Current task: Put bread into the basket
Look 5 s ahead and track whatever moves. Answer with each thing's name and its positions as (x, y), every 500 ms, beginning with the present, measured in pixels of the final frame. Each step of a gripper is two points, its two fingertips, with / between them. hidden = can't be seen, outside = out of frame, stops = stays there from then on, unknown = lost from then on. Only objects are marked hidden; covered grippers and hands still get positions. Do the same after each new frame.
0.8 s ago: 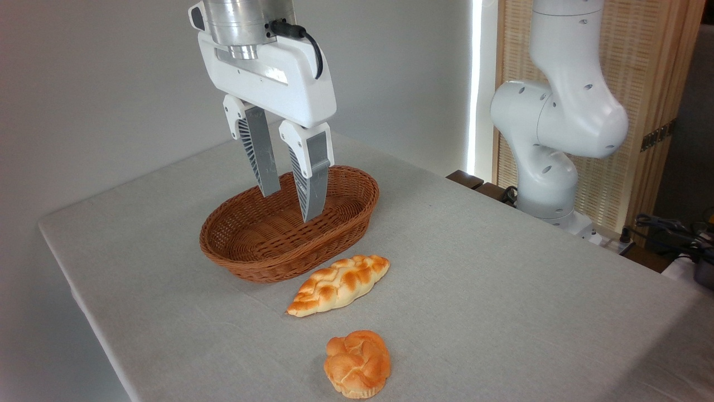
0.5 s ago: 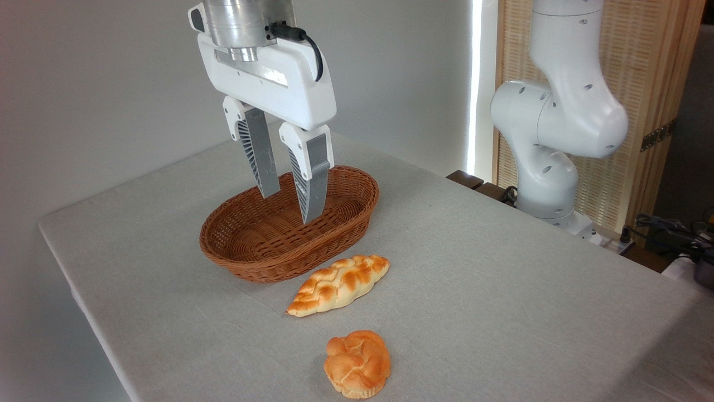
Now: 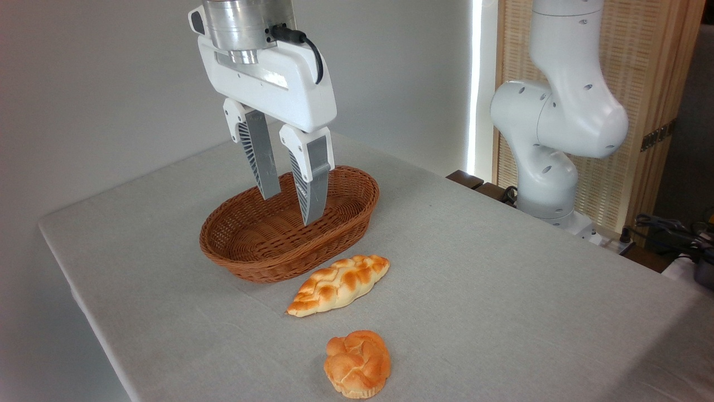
long braided bread: (338, 285) (338, 285) (337, 282) (337, 280) (337, 282) (338, 284) (338, 285) (338, 285) (338, 284) (333, 262) (319, 246)
robot gripper: (273, 197)/(314, 222) (310, 210)/(351, 234) (332, 235)/(370, 260) (351, 257)/(386, 283) (345, 259)/(379, 286) (338, 261)/(373, 289) (338, 264)/(370, 291) (339, 268)/(369, 294) (344, 273)/(362, 289) (342, 251)/(354, 259) (324, 228)/(338, 238)

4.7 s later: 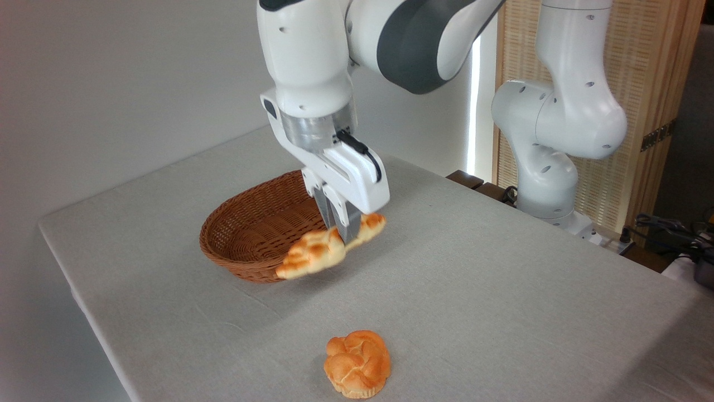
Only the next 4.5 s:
long braided bread: (330, 247) (312, 246) (294, 245) (276, 245) stops
robot gripper: (338, 234)/(351, 242) (315, 224)/(329, 235) (292, 214)/(308, 227) (269, 203)/(286, 220) (262, 183)/(295, 213) (271, 169)/(308, 197) (281, 181)/(318, 207) stops

